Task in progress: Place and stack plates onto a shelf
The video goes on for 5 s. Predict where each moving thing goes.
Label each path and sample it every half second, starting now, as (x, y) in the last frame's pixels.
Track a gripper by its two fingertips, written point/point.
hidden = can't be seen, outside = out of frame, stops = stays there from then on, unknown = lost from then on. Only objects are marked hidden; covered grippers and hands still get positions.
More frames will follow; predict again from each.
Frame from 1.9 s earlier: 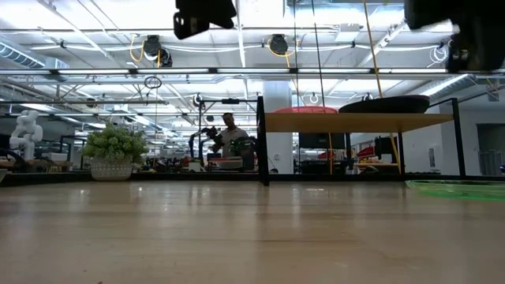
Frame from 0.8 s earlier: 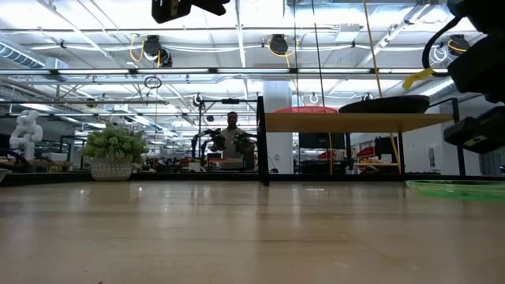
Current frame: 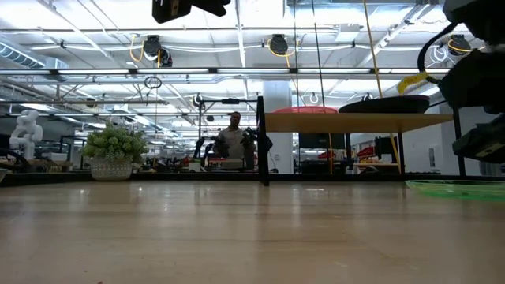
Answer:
purple plate: hidden (485, 69) (415, 33) (357, 24) (341, 34) (344, 50) (348, 65) (361, 82) (377, 89) (384, 94) (381, 98)
robot's left gripper: (222, 15)/(225, 5) (222, 16)/(225, 6) (222, 16)/(226, 6) (222, 16)/(226, 6) (225, 21)/(229, 12) (230, 30)/(234, 22) (232, 36)/(236, 28) (227, 40)/(232, 32) (228, 40)/(232, 33) (228, 41)/(232, 34) (225, 45)/(229, 38)
robot's right gripper: outside (503, 117)/(503, 117) (453, 86)/(453, 86) (399, 73)/(399, 73) (375, 57)/(375, 57) (372, 59)/(372, 59) (382, 61)/(382, 61) (396, 76)/(396, 76) (412, 80)/(412, 80) (420, 88)/(420, 88) (418, 97)/(418, 97)

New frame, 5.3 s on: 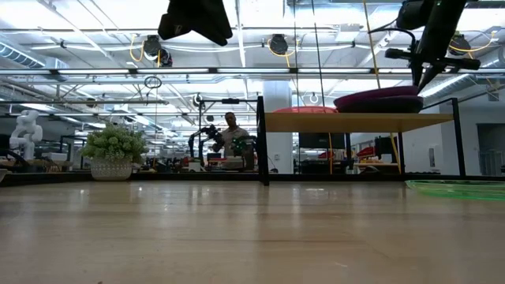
robot's left gripper: (224, 45)/(228, 39) (224, 45)/(228, 39) (225, 44)/(230, 37) (224, 41)/(228, 34) (219, 34)/(223, 25) (214, 25)/(217, 15) (207, 17)/(211, 5) stops
robot's right gripper: (413, 92)/(413, 92) (415, 100)/(416, 101) (415, 91)/(423, 93) (412, 67)/(422, 72) (412, 43)/(421, 51) (379, 34)/(386, 44) (374, 41)/(382, 52) (411, 78)/(422, 83) (428, 114)/(439, 116) (436, 139)/(446, 139) (461, 177)/(473, 176)

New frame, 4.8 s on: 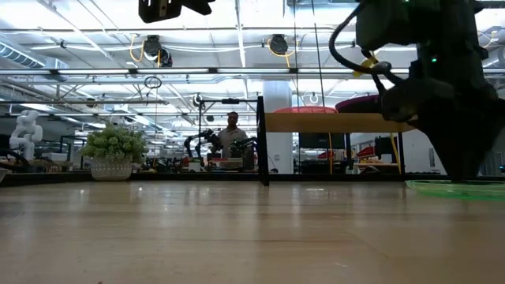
transparent green plate: (464, 189) (464, 189) (465, 184) (471, 183) (461, 167) (430, 130) (391, 87) (385, 78) (387, 77) (387, 79) (380, 81)
robot's left gripper: (206, 14)/(209, 3) (206, 14)/(209, 3) (207, 15)/(210, 3) (208, 16)/(211, 5) (210, 18)/(213, 7) (217, 17)/(219, 7) outside outside (332, 32)/(333, 16) (343, 53)/(342, 38) (346, 39)/(346, 38)
robot's right gripper: (455, 170)/(466, 170) (460, 185)/(469, 184) (462, 188)/(466, 188) (473, 182)/(473, 182) (461, 155)/(461, 155) (420, 78)/(420, 78) (388, 9)/(388, 9) stops

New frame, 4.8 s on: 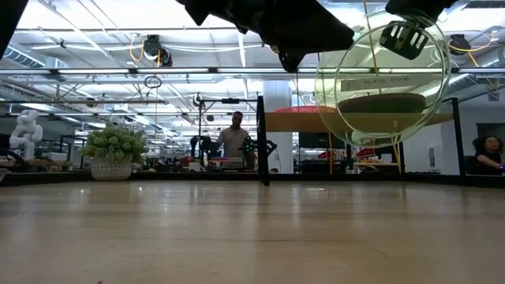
transparent green plate: (383, 79) (376, 84) (370, 64) (360, 38) (331, 8) (315, 2) (302, 5) (302, 25) (310, 45) (307, 69) (303, 89)
robot's left gripper: (346, 43)/(345, 36) (344, 42)/(344, 41) (344, 38)/(344, 38) outside outside outside outside (284, 22)/(284, 22) (299, 41)/(299, 41) (295, 69)/(295, 69) (291, 88)/(291, 88)
robot's right gripper: (387, 11)/(387, 11) outside/(384, 18) outside/(384, 4) outside/(380, 21) (385, 23)/(385, 37) (389, 43)/(389, 44) (383, 56)/(383, 56) stops

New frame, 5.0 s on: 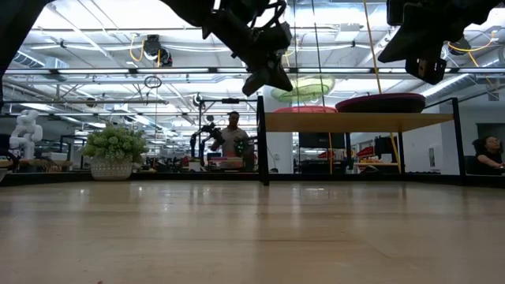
transparent green plate: (303, 89) (304, 95) (304, 103) (305, 109) stops
robot's left gripper: (291, 88)/(291, 88) (293, 91)/(293, 91) (297, 89)/(297, 91) (294, 67)/(295, 68) (251, 43)/(252, 39) (136, 99)/(132, 92) (76, 117)/(69, 107) (4, 121)/outside outside outside outside
robot's right gripper: (382, 57)/(382, 57) (382, 57)/(382, 57) (382, 57)/(382, 57) (382, 57)/(382, 57) (380, 55)/(380, 55) (358, 13)/(358, 13) outside outside outside outside outside

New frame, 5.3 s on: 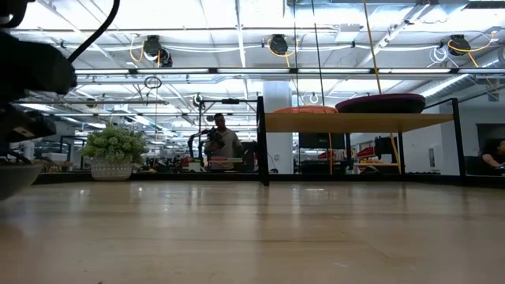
dark gray plate: (8, 180) (67, 39) (180, 11) (230, 14) (239, 14) (250, 24) (260, 30) (264, 33) (272, 32) (290, 37) (326, 39)
robot's left gripper: outside (77, 99)/(77, 98) (167, 59)/(168, 58) (195, 56)/(195, 55) (191, 55)/(192, 53) (191, 78)/(192, 77) (186, 85)/(187, 84) (190, 83)/(193, 80) (191, 81)/(194, 78) (212, 74)/(226, 58) (221, 69)/(242, 39)
robot's right gripper: outside outside outside outside outside outside outside/(336, 1) (345, 5)/(343, 6) (345, 6)/(340, 8) (345, 5)/(344, 5) (378, 2)/(378, 2)

